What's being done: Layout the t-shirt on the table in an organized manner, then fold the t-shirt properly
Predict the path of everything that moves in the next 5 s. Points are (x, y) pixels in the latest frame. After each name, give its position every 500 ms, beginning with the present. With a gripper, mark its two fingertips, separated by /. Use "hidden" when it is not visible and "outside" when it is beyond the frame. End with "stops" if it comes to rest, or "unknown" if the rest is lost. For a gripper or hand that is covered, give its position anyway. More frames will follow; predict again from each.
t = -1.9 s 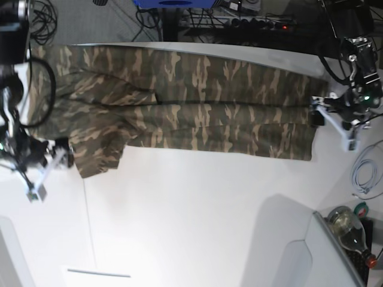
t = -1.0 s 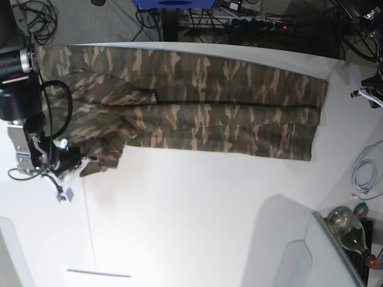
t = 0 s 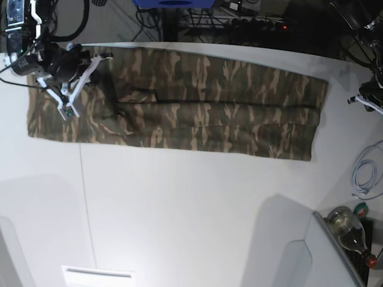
camouflage t-shirt: (165, 102) (165, 102) (159, 111) (149, 128) (152, 127) (153, 127) (153, 127) (153, 127) (153, 127) (161, 127) (155, 127)
robot's left gripper: (369, 109)/(369, 109) (366, 110)/(366, 110) (296, 114)/(295, 114) (250, 130)/(250, 130) (289, 139)/(289, 139) (338, 120)/(328, 120) (325, 116)/(300, 122) (309, 132)/(283, 136) (295, 134)/(277, 139) (300, 141)/(298, 141) (254, 134)/(251, 132)
robot's right gripper: (96, 88)/(95, 88) (112, 71)/(97, 73) (59, 99)/(59, 99) (37, 131)/(37, 131) (38, 132)/(38, 132) (35, 150)/(35, 150) (61, 131)/(61, 131) (81, 124)/(80, 125) (81, 125)/(81, 125) (71, 125)/(71, 125) (71, 127)/(71, 127)

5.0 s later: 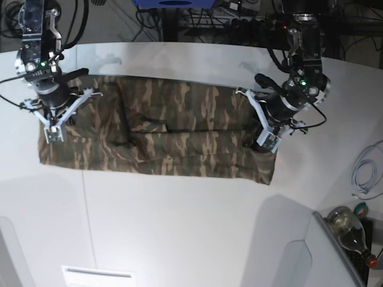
camouflage t-shirt: (155, 127) (148, 127) (144, 127) (143, 127) stops
robot's left gripper: (254, 134)/(251, 132) (206, 145)/(204, 143) (185, 135)/(182, 133) (186, 141)/(184, 139) (181, 140)/(179, 138) (185, 143)/(175, 136) (151, 131)/(141, 120) (278, 143)/(278, 143) (285, 130)/(285, 130) (252, 138)/(251, 138) (243, 138)/(243, 138)
robot's right gripper: (71, 127)/(71, 127) (71, 127)/(71, 127) (61, 128)/(61, 128) (61, 128)/(61, 128) (61, 128)/(61, 128) (62, 130)/(61, 130) (61, 130)/(61, 130) (35, 137)/(24, 130) (44, 135)/(27, 121) (69, 127)/(56, 121) (68, 122)/(68, 122)

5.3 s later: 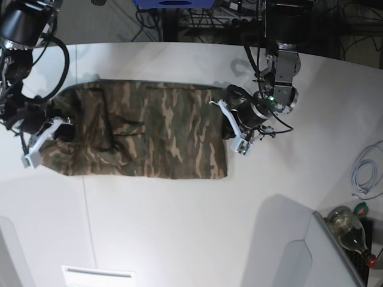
camouflage t-shirt: (139, 130) (155, 132) (165, 133) (167, 134) (169, 134) (171, 133) (175, 131) (175, 131) (178, 130) (181, 129) (182, 129)
robot's left gripper: (223, 135)/(223, 135) (206, 136)/(206, 135) (207, 135)/(207, 135) (207, 135)/(207, 135) (230, 131)/(229, 131) (293, 118)/(293, 118) (309, 117)/(308, 117) (313, 112)/(313, 112) (340, 107)/(340, 107) (363, 101)/(362, 101) (354, 98)/(354, 98)
robot's right gripper: (69, 140)/(68, 140) (123, 149)/(122, 149) (165, 152)/(164, 152) (196, 149)/(194, 150) (189, 142)/(188, 142) (193, 132)/(191, 132) (198, 133)/(197, 133) (223, 131)/(204, 136) (260, 123)/(240, 132) (195, 151)/(194, 151) (224, 168)/(224, 168)

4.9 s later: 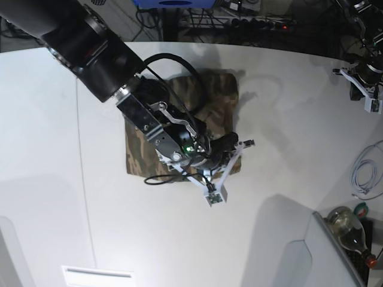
camouflage t-shirt: (182, 129) (182, 129) (183, 130) (186, 129) (189, 128) (193, 127) (190, 129) (187, 130) (183, 131) stops
robot's left gripper: (355, 100)/(355, 100) (303, 126)/(303, 126) (216, 111)/(216, 111) (235, 121)/(235, 121) (221, 124)/(221, 124) (252, 121)/(252, 121) (258, 127)/(258, 127) (277, 132)/(277, 132) (275, 149)/(266, 147) (245, 140)/(217, 136) (223, 138)/(206, 137)
robot's right gripper: (227, 171)/(227, 171) (160, 134)/(160, 134) (137, 108)/(136, 108) (135, 106)/(135, 106) (141, 182)/(140, 182) (151, 167)/(151, 167) (142, 183)/(142, 183) (149, 150)/(149, 150) (150, 154)/(150, 154) (137, 145)/(136, 145) (136, 139)/(136, 139)

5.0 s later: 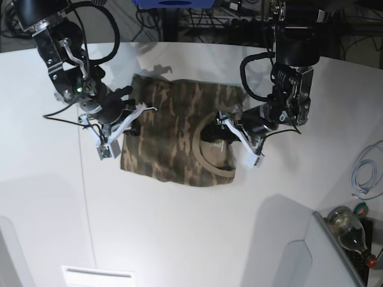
camouflage t-shirt: (183, 131) (182, 120) (180, 116) (172, 116) (172, 118) stops
robot's left gripper: (223, 138)/(206, 137) (214, 132)/(212, 130) (195, 151)/(195, 147) (171, 146)/(171, 142) (178, 147)/(178, 143) (178, 149)/(178, 144) (173, 182)/(172, 156) (207, 168)/(207, 168) (237, 80)/(236, 80) outside outside
robot's right gripper: (136, 139)/(136, 139) (73, 135)/(73, 135) (69, 128)/(69, 128) (68, 117)/(68, 117) (60, 119)/(60, 119) (60, 115)/(60, 115) (60, 116)/(60, 116) (58, 106)/(57, 106) (63, 32)/(63, 32) outside outside

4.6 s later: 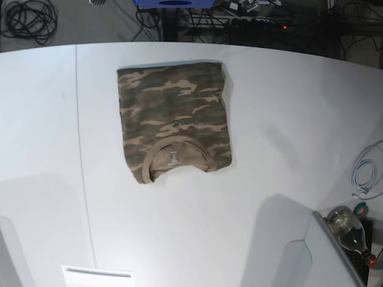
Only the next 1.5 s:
robot's left gripper: outside (235, 4)/(235, 4) (236, 27)/(236, 27) unknown
robot's right gripper: outside outside (99, 13)/(99, 13) unknown

